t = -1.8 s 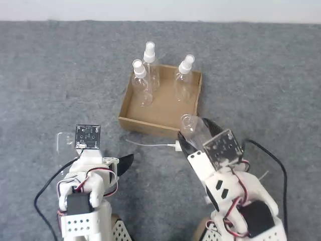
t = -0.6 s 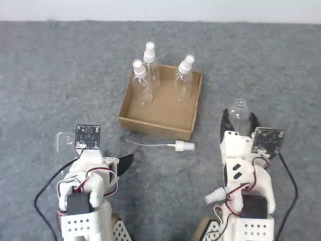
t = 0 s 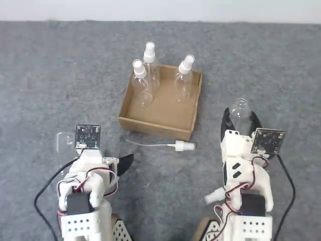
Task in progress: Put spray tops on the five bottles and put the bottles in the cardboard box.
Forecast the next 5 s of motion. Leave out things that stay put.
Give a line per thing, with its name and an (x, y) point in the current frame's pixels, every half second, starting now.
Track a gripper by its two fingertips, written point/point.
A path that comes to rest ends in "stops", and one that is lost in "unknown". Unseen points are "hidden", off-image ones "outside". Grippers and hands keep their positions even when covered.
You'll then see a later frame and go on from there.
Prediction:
clear plastic bottle: (241, 118) (241, 118) (241, 118) (241, 118) (244, 118) (247, 118) (247, 118) (258, 117) stops
white spray top with tube: (171, 146) (171, 146) (171, 146) (171, 146) (171, 146) (171, 146) (171, 146) (171, 146) hidden hidden (165, 151)
clear bottle with white spray top: (184, 79) (184, 79) (184, 79) (184, 79) (184, 79) (184, 79) (184, 79) (184, 79) (184, 77) (182, 71) (181, 71)
left gripper: (93, 146)/(133, 155) (93, 146)/(133, 155) (93, 146)/(133, 155) (92, 132)/(128, 148) (105, 126)/(134, 148) (138, 129)/(152, 153) (165, 140)/(169, 167) (178, 136)/(180, 167) (183, 133)/(185, 163) (184, 132)/(186, 163) (182, 140)/(183, 152)
right gripper: (227, 107)/(252, 110) (227, 107)/(252, 110) (227, 107)/(252, 110) (228, 107)/(252, 110) (231, 107)/(255, 111) (234, 106)/(259, 111) (234, 106)/(259, 111) (246, 104)/(271, 111) stops

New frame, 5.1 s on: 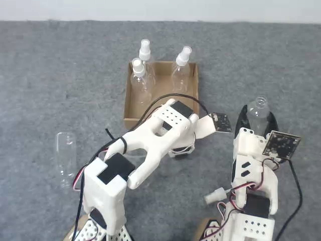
clear plastic bottle: (258, 117) (258, 117) (258, 117) (251, 118) (233, 119) (213, 121) (193, 128) (177, 137) (166, 142) (163, 143) (162, 144)
white spray top with tube: (165, 151) (165, 157) (164, 158) hidden hidden (149, 102) (128, 98) (118, 101) (114, 104) (118, 105) (128, 113)
left gripper: (182, 141)/(183, 150) (179, 149)/(182, 157) (179, 142)/(183, 149) (175, 123)/(182, 130) (165, 106)/(177, 113) (144, 91)/(160, 95) (116, 86)/(136, 86) (102, 94)/(126, 93) (95, 99)/(121, 97) (100, 98)/(125, 96) (112, 100)/(138, 102)
right gripper: (246, 104)/(270, 111) (246, 104)/(270, 111) (246, 104)/(271, 111) (238, 106)/(263, 111) (219, 108)/(245, 109) (199, 113)/(223, 109) (177, 123)/(200, 114) (159, 134)/(180, 121) (147, 141)/(167, 126) (144, 143)/(164, 127) (143, 143)/(164, 127)

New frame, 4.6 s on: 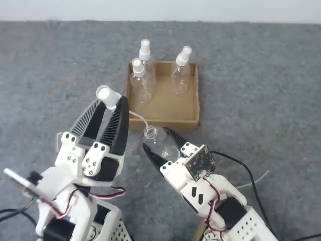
clear plastic bottle: (162, 144) (162, 144) (162, 144) (162, 144) (162, 144) (165, 142) (166, 141) (168, 142) (170, 140) (167, 142) (164, 138)
white spray top with tube: (119, 105) (130, 115) (142, 125) (146, 129) (147, 130) (150, 128) (154, 127) (157, 126) (159, 124) (157, 126) (164, 134)
left gripper: (101, 97)/(125, 96) (115, 100)/(142, 104) (130, 103)/(158, 111) (136, 104)/(165, 115) (114, 99)/(142, 104) (107, 99)/(123, 100) (125, 104)/(129, 105) (135, 105)/(139, 106) (132, 104)/(136, 106) (142, 109)/(145, 110) (141, 112)/(145, 113)
right gripper: (143, 143)/(164, 127) (143, 143)/(164, 126) (143, 142)/(164, 126) (142, 142)/(164, 126) (142, 142)/(164, 126) (145, 139)/(166, 124) (147, 139)/(168, 123) (148, 140)/(169, 124) (151, 138)/(172, 123) (148, 141)/(169, 126) (149, 140)/(170, 125)

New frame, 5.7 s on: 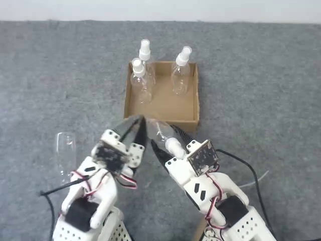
clear plastic bottle: (160, 133) (167, 132) (174, 131) (168, 117) (161, 104) (156, 104) (151, 104) (149, 104) stops
white spray top with tube: (173, 145) (179, 142) (185, 140) (176, 124) (167, 107) hidden hidden hidden hidden hidden hidden
left gripper: (140, 115)/(144, 116) (114, 116)/(118, 117) (89, 117)/(92, 117) (84, 116)/(87, 116) (78, 115)/(81, 115) stops
right gripper: (151, 140)/(171, 125) (158, 137)/(178, 123) (165, 134)/(186, 121) (158, 121)/(179, 109) (151, 108)/(173, 97) (140, 102)/(164, 95) (140, 106)/(161, 96) (139, 108)/(159, 97) (138, 108)/(158, 98) (138, 108)/(160, 97) (138, 108)/(162, 95)

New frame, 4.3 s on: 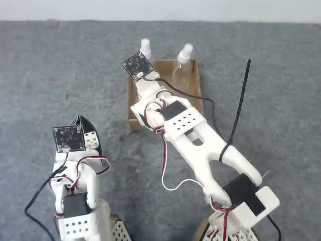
left gripper: (78, 115)/(81, 115) (78, 115)/(81, 115) (78, 115)/(81, 115) (78, 115)/(81, 115) (74, 117)/(77, 116) (67, 120)/(70, 119) (44, 128)/(48, 126) (16, 141)/(20, 139) (18, 152)/(22, 150) (29, 156)/(33, 154) (48, 154)/(52, 152)
right gripper: (138, 108)/(159, 98) (138, 108)/(161, 96) (137, 108)/(164, 94) (138, 109)/(165, 94) (141, 111)/(167, 96) (145, 114)/(172, 99) (150, 117)/(179, 101) (153, 118)/(183, 102) stops

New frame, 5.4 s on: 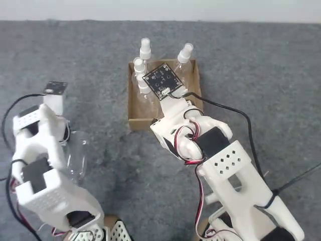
clear plastic bottle: (76, 158) (94, 164) (104, 169) (106, 170) (106, 170) (113, 168) (126, 164) (134, 160) stops
left gripper: (61, 152)/(65, 152) (82, 149)/(87, 150) (95, 147)/(100, 149) (92, 151)/(105, 157) (85, 155)/(108, 167) (92, 157)/(116, 173) (107, 157)/(128, 176) (126, 151)/(144, 169) (141, 142)/(156, 156) (120, 141)/(134, 152) (89, 139)/(102, 147)
right gripper: (153, 120)/(182, 104) (164, 113)/(194, 100) (168, 111)/(198, 100) (170, 112)/(200, 101) (171, 114)/(201, 102) (172, 114)/(202, 102) (173, 113)/(204, 102) (182, 108)/(214, 99) (193, 102)/(227, 96) (188, 104)/(221, 97) (182, 107)/(214, 97)

